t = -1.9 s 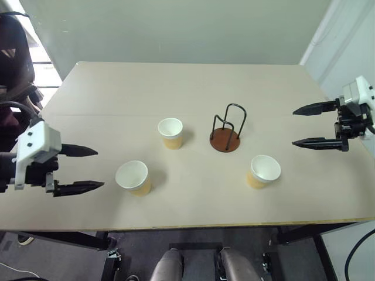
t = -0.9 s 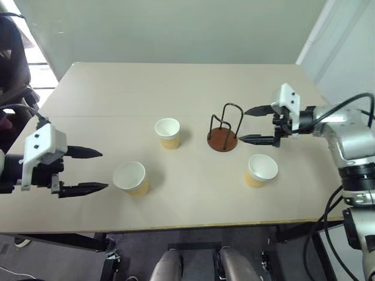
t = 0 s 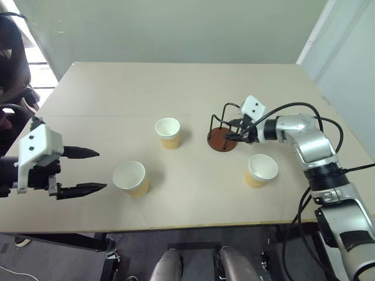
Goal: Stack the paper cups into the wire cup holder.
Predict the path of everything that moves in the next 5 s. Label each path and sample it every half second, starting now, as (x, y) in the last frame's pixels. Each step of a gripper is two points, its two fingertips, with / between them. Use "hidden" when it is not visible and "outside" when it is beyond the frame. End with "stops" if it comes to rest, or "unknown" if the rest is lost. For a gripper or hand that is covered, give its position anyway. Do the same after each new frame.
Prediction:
wire cup holder with wooden base: (224, 130) (211, 144) (201, 179) (200, 189) (199, 190) (198, 190) (198, 190) (198, 190) (198, 190) (196, 191) (195, 191)
yellow and white paper cup: (261, 171) (261, 171) hidden hidden (261, 169) (260, 169) (260, 169) (261, 170) (262, 169) (236, 134) (203, 159)
left gripper: (100, 155)/(107, 185) (99, 155)/(107, 185) (103, 153)/(109, 183) (104, 153)/(110, 183) (104, 152)/(110, 182) (110, 148)/(115, 178) (111, 147)/(116, 177) (111, 145)/(115, 176) (111, 136)/(111, 172) (112, 150)/(108, 187) (114, 155)/(110, 193)
right gripper: (228, 122)/(223, 136) (218, 143)/(217, 149) (211, 178)/(212, 184) (211, 187)/(212, 196) (218, 162)/(228, 190) (257, 158)/(265, 192) (261, 166)/(268, 197) (262, 174)/(263, 185) (263, 174)/(261, 180) (251, 137)/(244, 148) (215, 160)/(212, 171)

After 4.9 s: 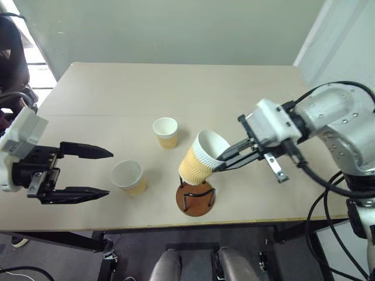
yellow and white paper cup: (203, 157) (202, 163) (196, 179) (193, 189) (194, 190) (193, 190) (195, 189) (197, 189) (200, 190) (202, 191) (203, 191)
yellow and white paper cup: (128, 178) (125, 178) (124, 179) (125, 179) (124, 179) (121, 180) (130, 162) (157, 139) (192, 144) (200, 166) (199, 175)
left gripper: (114, 155)/(110, 192) (114, 157)/(110, 195) (114, 157)/(111, 196) (114, 170)/(110, 207) (116, 179)/(109, 213) (116, 183)/(113, 202) (125, 169)/(128, 176) (149, 145)/(154, 153) (182, 150)/(184, 158) (188, 172)/(187, 178) (187, 181)/(185, 184)
right gripper: (216, 159)/(212, 170) (213, 165)/(210, 175) (204, 161)/(212, 186) (260, 133)/(270, 164) (296, 120)/(302, 152) (292, 122)/(298, 158) (296, 118)/(302, 156) (302, 114)/(305, 153) (308, 114)/(308, 154) (315, 121)/(313, 162) (319, 123)/(315, 165)

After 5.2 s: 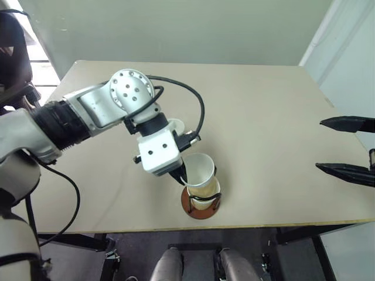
yellow and white paper cup: (200, 177) (203, 181) (205, 185) stops
yellow and white paper cup: (172, 133) (174, 134) (175, 134) (175, 134) (175, 126) (190, 114) (208, 164) (201, 166) (206, 175) (211, 181) (208, 183)
left gripper: (187, 183)/(185, 186) (182, 159)/(176, 170) (176, 136)/(167, 155) (173, 127)/(164, 146) (170, 132)/(171, 137) (179, 115)/(185, 129) (193, 161)/(194, 178) (189, 165)/(187, 178) (196, 172)/(188, 182) (212, 165)/(190, 180) (186, 142)/(164, 169)
right gripper: (319, 123)/(315, 164) (315, 122)/(311, 163) (310, 122)/(307, 161) (307, 120)/(305, 159) (307, 119)/(305, 158) (307, 119)/(304, 159) (309, 123)/(306, 163) (313, 125)/(308, 166) (312, 125)/(307, 165) (311, 124)/(306, 165) (303, 123)/(302, 163)

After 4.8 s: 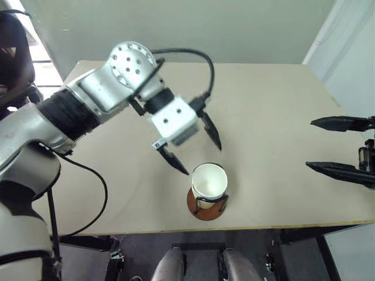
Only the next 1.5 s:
wire cup holder with wooden base: (207, 194) (204, 194) (202, 193) (199, 191)
yellow and white paper cup: (208, 190) (205, 190) (202, 189) (199, 187)
yellow and white paper cup: (209, 186) (206, 187) (202, 185) (199, 184)
yellow and white paper cup: (210, 183) (206, 183) (203, 182) (199, 180)
left gripper: (221, 150)/(189, 174) (134, 129)/(127, 160) (108, 141)/(105, 172) (82, 154)/(83, 184)
right gripper: (310, 123)/(305, 163) (292, 124)/(296, 163) (299, 124)/(303, 160) (305, 125)/(310, 157)

